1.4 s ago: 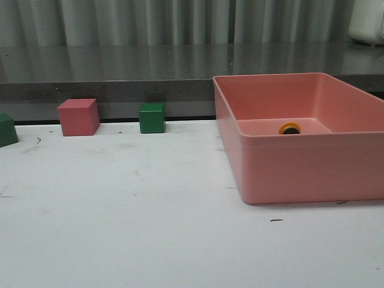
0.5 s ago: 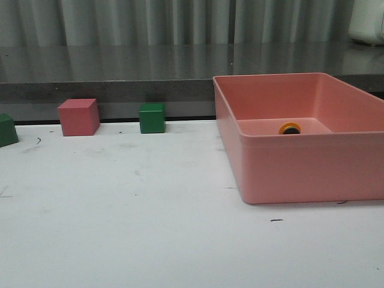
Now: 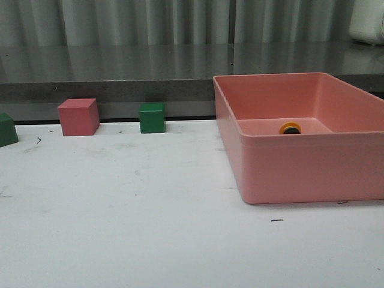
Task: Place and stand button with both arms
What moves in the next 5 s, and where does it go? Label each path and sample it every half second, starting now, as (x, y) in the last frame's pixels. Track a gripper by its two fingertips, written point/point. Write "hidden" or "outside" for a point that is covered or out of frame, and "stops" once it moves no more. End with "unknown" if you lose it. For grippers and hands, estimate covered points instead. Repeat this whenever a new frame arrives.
yellow-capped push button: (295, 142) (295, 142) (295, 142) (295, 142) (295, 142) (295, 142) (295, 142) (299, 138) (292, 101) (257, 47) (160, 81)
robot's right gripper: outside outside outside outside (343, 30)/outside (278, 92)/(318, 98) (282, 132)/(321, 134) (287, 148)/(309, 150) (292, 100)/(316, 102) (239, 53)/(264, 56) (80, 91)/(111, 94)

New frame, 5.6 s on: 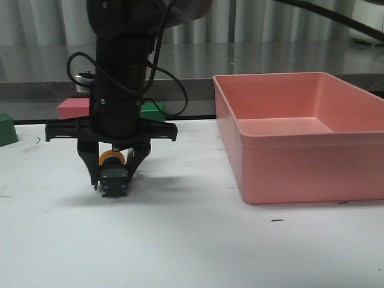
robot's left gripper: outside outside outside outside outside outside outside outside outside outside (13, 99)/(62, 96)
robot's right gripper: (96, 181)/(124, 181) (93, 182)/(126, 181) (87, 137)/(126, 137) (92, 70)/(92, 70) outside outside outside outside stops

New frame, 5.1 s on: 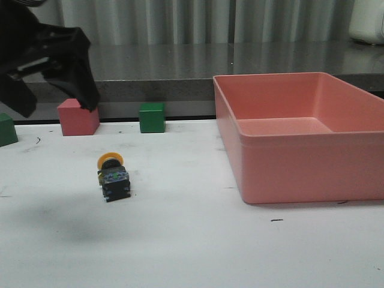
yellow-capped push button: (113, 177) (113, 177) (114, 177) (110, 172) (90, 146) (78, 154) (65, 162) (61, 164) (62, 163) (64, 163) (61, 165)
robot's left gripper: (39, 119)/(87, 115) (88, 166)/(131, 161) (104, 185)/(139, 180) (109, 190)/(132, 187) (91, 151)/(113, 150) (101, 145)/(121, 148) (74, 157)/(93, 164) (71, 177)/(89, 184) (63, 193)/(90, 204) (54, 162)/(85, 173) (31, 72)/(67, 76)

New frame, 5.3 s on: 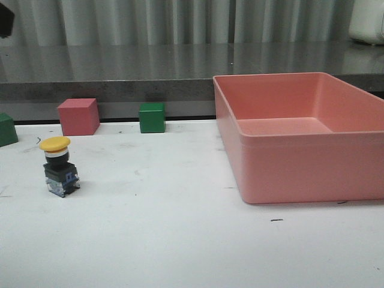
robot's left gripper: outside/(4, 40) outside stops

